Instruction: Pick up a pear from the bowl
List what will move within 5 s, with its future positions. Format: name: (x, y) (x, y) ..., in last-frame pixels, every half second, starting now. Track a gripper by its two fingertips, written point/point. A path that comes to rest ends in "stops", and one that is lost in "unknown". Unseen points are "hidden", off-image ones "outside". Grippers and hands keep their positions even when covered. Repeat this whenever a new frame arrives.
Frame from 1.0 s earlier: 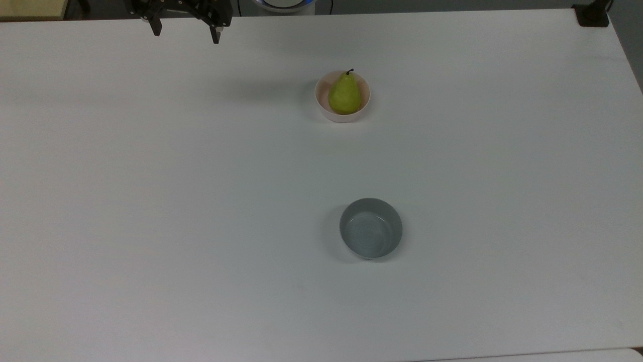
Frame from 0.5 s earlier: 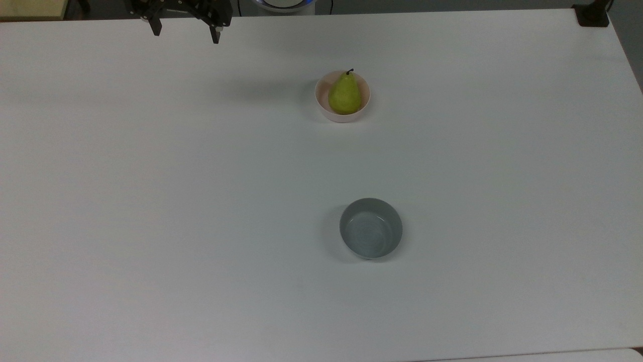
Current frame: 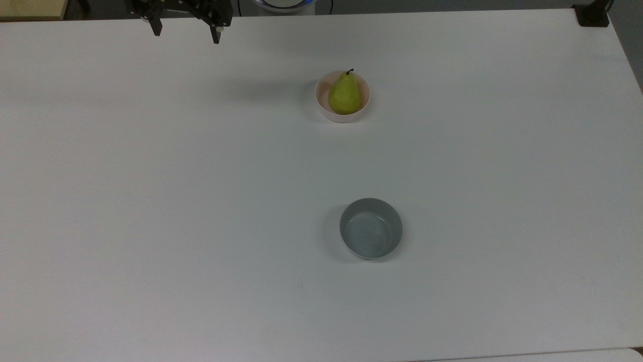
gripper: (165, 36)/(216, 43) (192, 41)/(245, 44) (274, 41)/(326, 34) (312, 37)/(362, 26) (319, 33)/(365, 20) (321, 56)/(361, 41) (330, 77)/(367, 63) (332, 89)/(361, 76) (331, 92)/(357, 79) (330, 97)/(358, 82) (332, 99)/(357, 86)

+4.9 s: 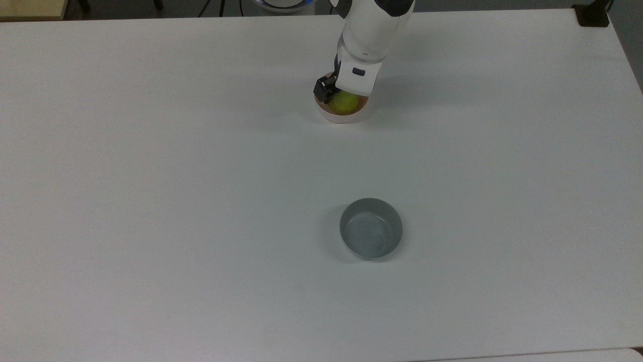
green pear: (344, 96) (344, 95) (342, 85) (334, 64) (296, 60) (244, 77) (231, 101) (237, 124) (239, 134) stops
gripper: (331, 99)/(358, 85) (332, 100)/(357, 86) (329, 87)/(354, 73) (325, 57)/(353, 42) (282, 65)/(312, 51) (214, 81)/(248, 69) (215, 104)/(247, 92) (221, 125)/(251, 113) (223, 133)/(253, 122) (218, 133)/(258, 121) (212, 129)/(255, 119)

